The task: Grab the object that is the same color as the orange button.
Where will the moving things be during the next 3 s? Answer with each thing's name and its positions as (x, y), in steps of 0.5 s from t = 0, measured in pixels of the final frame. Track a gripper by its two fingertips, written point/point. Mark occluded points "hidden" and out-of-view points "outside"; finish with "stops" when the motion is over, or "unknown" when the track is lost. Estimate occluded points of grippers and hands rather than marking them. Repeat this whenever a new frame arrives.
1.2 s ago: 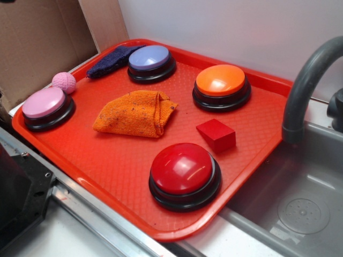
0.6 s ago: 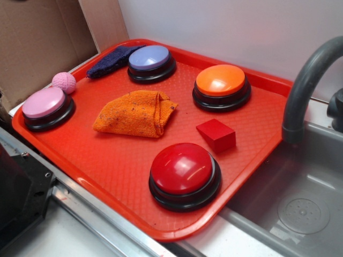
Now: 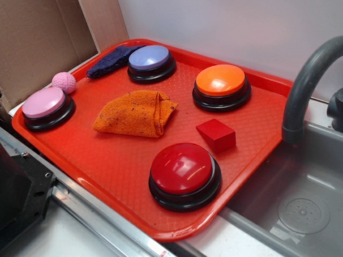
robot's right gripper: outside (135, 14)/(121, 36) (128, 27)/(113, 48) (121, 85)/(108, 104) (124, 107)/(115, 125) (127, 113)/(122, 127) (127, 120)/(125, 128)

